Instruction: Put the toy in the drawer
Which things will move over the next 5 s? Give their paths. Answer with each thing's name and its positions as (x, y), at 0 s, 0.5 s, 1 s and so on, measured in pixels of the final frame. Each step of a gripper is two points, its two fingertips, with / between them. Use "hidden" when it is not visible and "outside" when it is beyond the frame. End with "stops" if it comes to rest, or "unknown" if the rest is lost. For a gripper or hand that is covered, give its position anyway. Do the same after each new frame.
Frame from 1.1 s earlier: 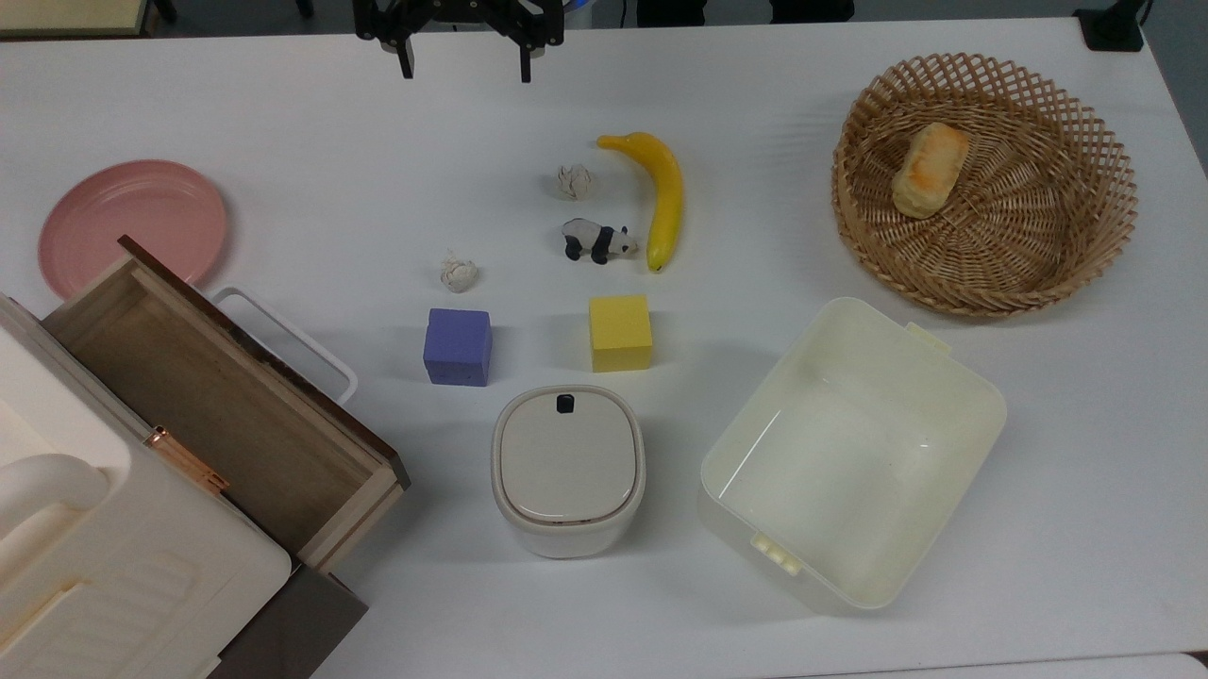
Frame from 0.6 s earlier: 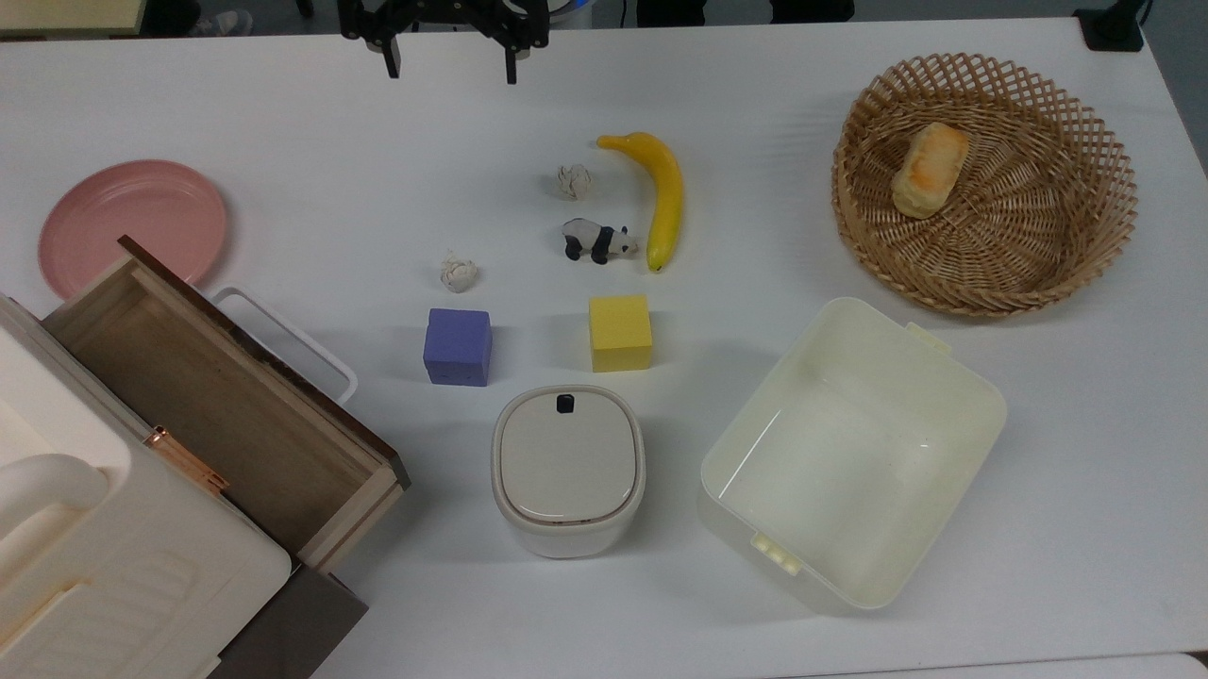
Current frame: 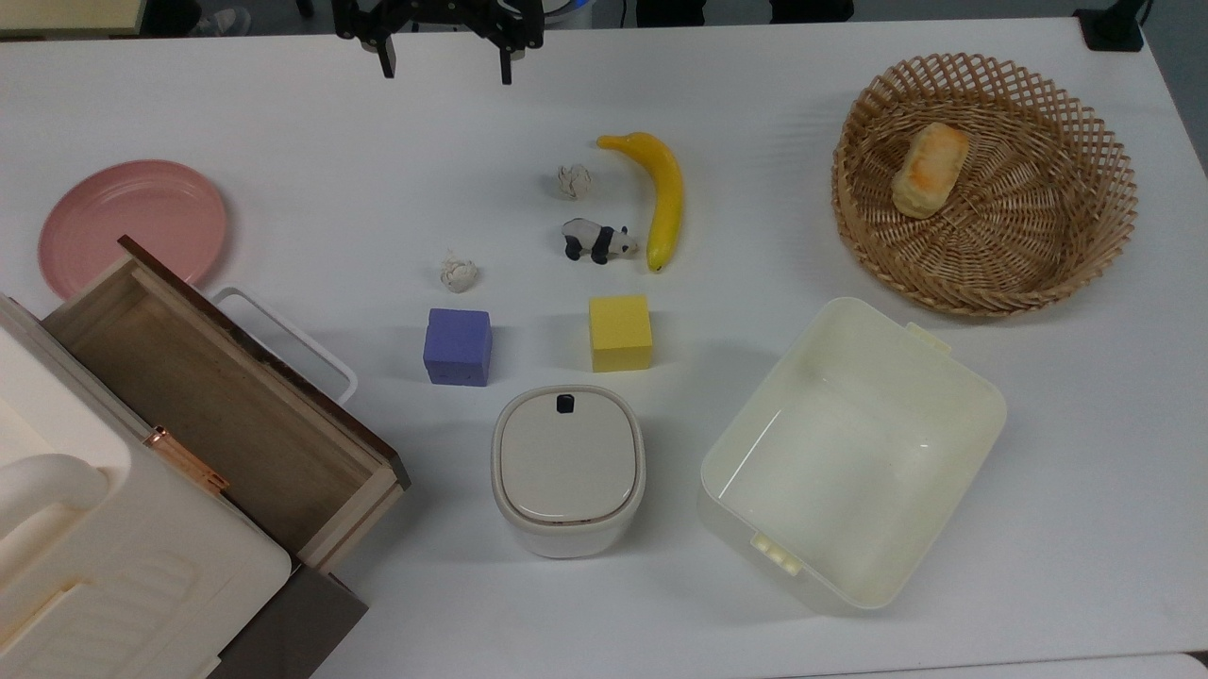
black and white toy panda: (600, 241) (600, 241) (600, 241) (600, 241) (600, 241) (600, 241) (600, 241) (600, 243) (593, 253) (531, 273) (394, 304)
gripper: (394, 70)/(500, 75) (397, 71)/(504, 77) (416, 79)/(520, 82) (454, 69)/(552, 68) (488, 123)/(577, 106) (528, 204)/(597, 169) (553, 242)/(604, 201) (582, 255)/(610, 230) (582, 265)/(605, 245) (518, 291)/(547, 271) (358, 304)/(397, 290)

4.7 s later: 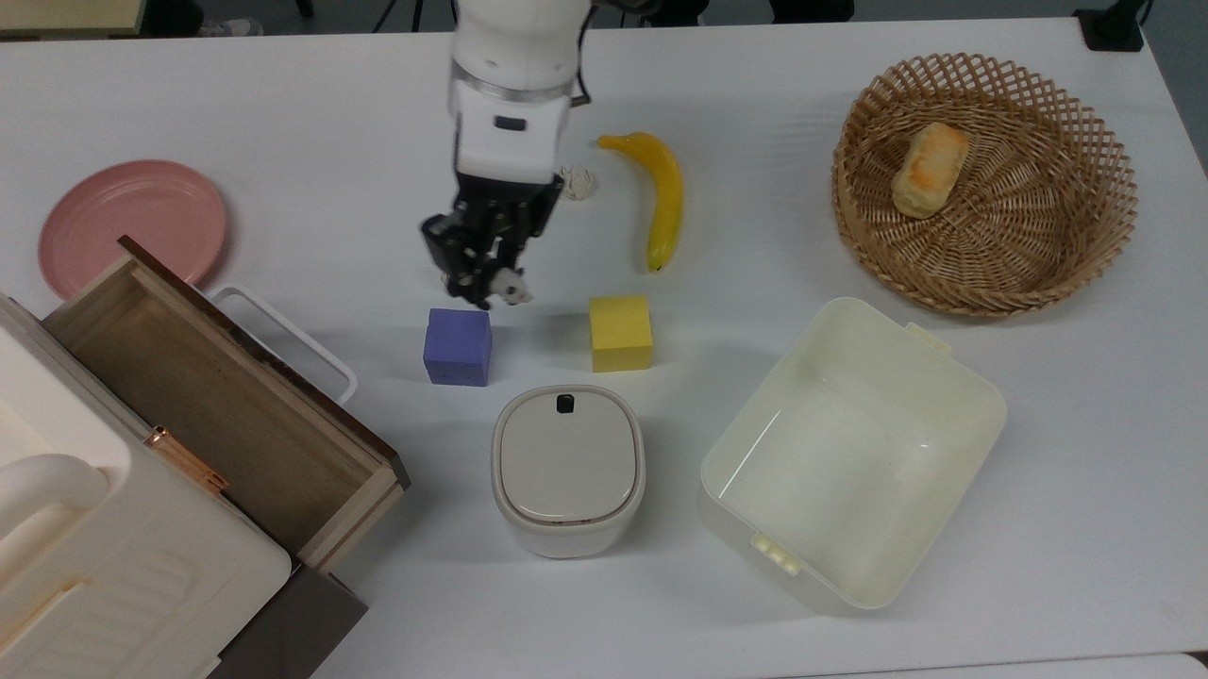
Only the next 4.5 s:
black and white toy panda: (495, 283) (318, 321) (229, 352) hidden hidden hidden hidden hidden hidden hidden
gripper: (463, 295)/(495, 277) (285, 323)/(328, 310) (190, 363)/(238, 352) (157, 359)/(254, 340) (228, 355)/(334, 348) (322, 285)/(430, 281) (390, 185)/(498, 183) (383, 80)/(493, 81) (367, 64)/(478, 67) (363, 64)/(474, 67)

